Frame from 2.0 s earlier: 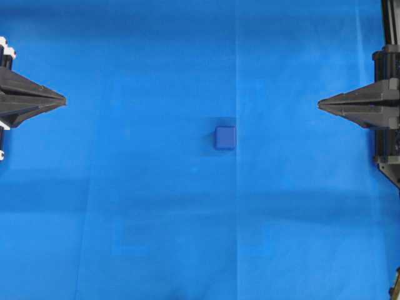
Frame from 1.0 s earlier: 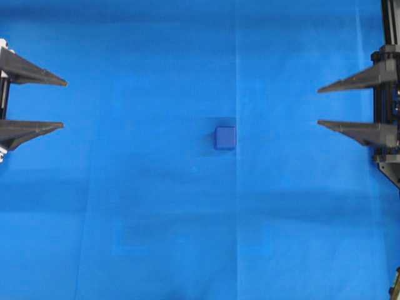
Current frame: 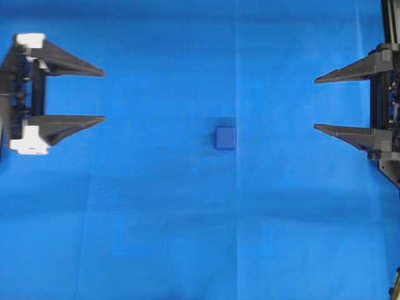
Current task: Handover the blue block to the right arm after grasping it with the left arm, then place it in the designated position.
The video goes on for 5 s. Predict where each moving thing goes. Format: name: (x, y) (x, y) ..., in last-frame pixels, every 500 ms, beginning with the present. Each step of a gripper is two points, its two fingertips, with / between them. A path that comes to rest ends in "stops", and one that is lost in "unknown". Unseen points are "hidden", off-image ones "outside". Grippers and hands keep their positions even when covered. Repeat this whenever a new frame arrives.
robot's left gripper: (104, 69)/(102, 124) (184, 68)/(184, 123) (244, 70)/(248, 123) (243, 80)/(247, 131) (240, 98)/(242, 146) (239, 101)/(240, 149) (239, 101)/(240, 149) (239, 101)/(240, 149) (239, 104)/(241, 150) (234, 114)/(236, 156) (231, 117)/(233, 156)

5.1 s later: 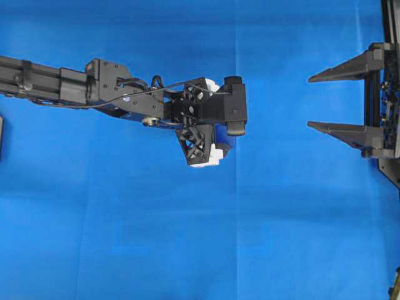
blue block: (225, 138) (225, 138) (225, 137) (224, 136) (225, 133) (225, 124) (226, 114) (226, 109) (226, 109) (225, 109) (214, 106)
robot's left gripper: (231, 117)/(233, 157) (228, 123)/(231, 161) (229, 132)/(231, 154) (229, 133)/(230, 155) (227, 131)/(228, 153) (230, 110)/(231, 136) (233, 103)/(234, 131) (234, 103)/(234, 130) (233, 103)/(234, 130) (233, 103)/(234, 130) (225, 100)/(226, 128)

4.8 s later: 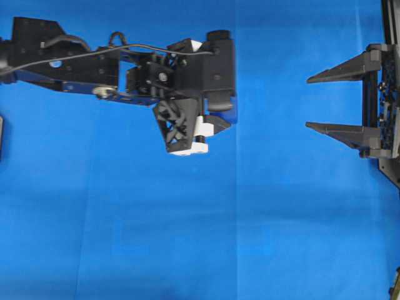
blue block: (223, 109) (200, 101) (181, 103) (169, 104) stops
robot's left gripper: (231, 102)/(232, 130) (209, 94)/(209, 123) (180, 94)/(180, 124) stops
robot's right gripper: (313, 131)/(311, 75) (313, 131)/(311, 75) (312, 130)/(310, 75) (312, 130)/(310, 75) (310, 136)/(309, 77) (306, 143)/(307, 96) (306, 147)/(309, 114) (306, 150)/(309, 120) stops

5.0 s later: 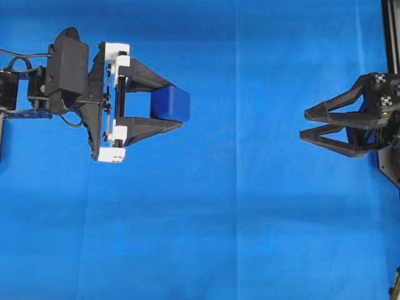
blue block: (170, 104) (170, 104) (170, 106) (170, 106) (171, 106) (171, 104) (171, 103) (171, 101) (173, 99) (202, 97) (230, 95)
robot's left gripper: (179, 94)/(178, 124) (179, 94)/(178, 124) (179, 96)/(178, 126) (179, 96)/(178, 126) (179, 97)/(178, 127) (178, 97)/(177, 127) (178, 96)/(177, 126) (178, 89)/(177, 133) (178, 85)/(178, 137) stops
robot's right gripper: (307, 150)/(310, 119) (274, 146)/(270, 115) (218, 136)/(205, 107) (179, 132)/(160, 104) (174, 132)/(154, 106) (169, 115)/(160, 104) (170, 114)/(160, 102) (170, 112)/(161, 100) (170, 112)/(161, 100) (196, 113)/(188, 101) (237, 108)/(232, 96)

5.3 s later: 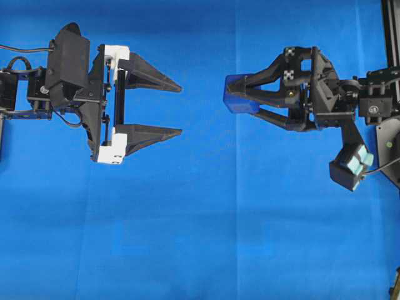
blue block: (241, 94) (254, 91) (258, 87) (261, 84) (261, 84) (262, 84) (267, 88) (277, 100) (280, 103) (274, 107) (255, 122)
robot's right gripper: (238, 108)/(233, 94) (247, 107)/(246, 81) (252, 101)/(253, 76) (252, 101)/(254, 76) (252, 100)/(254, 76) (252, 99)/(254, 75) (256, 105)/(259, 82) (269, 116)/(273, 94) (269, 117)/(273, 94) (264, 120)/(268, 99) (245, 137)/(248, 116)

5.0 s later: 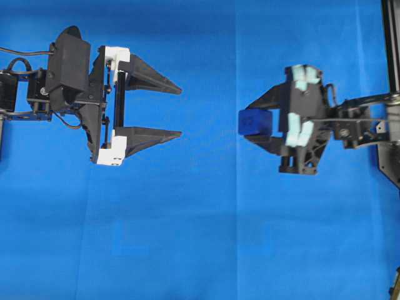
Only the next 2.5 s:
blue block: (255, 122) (234, 134) (224, 139) (221, 140) (215, 141) (209, 142)
robot's right gripper: (246, 137)/(248, 116) (224, 150)/(225, 132) (217, 154)/(218, 138) (214, 156)/(215, 139) (212, 162)/(215, 130) (217, 145)/(222, 109)

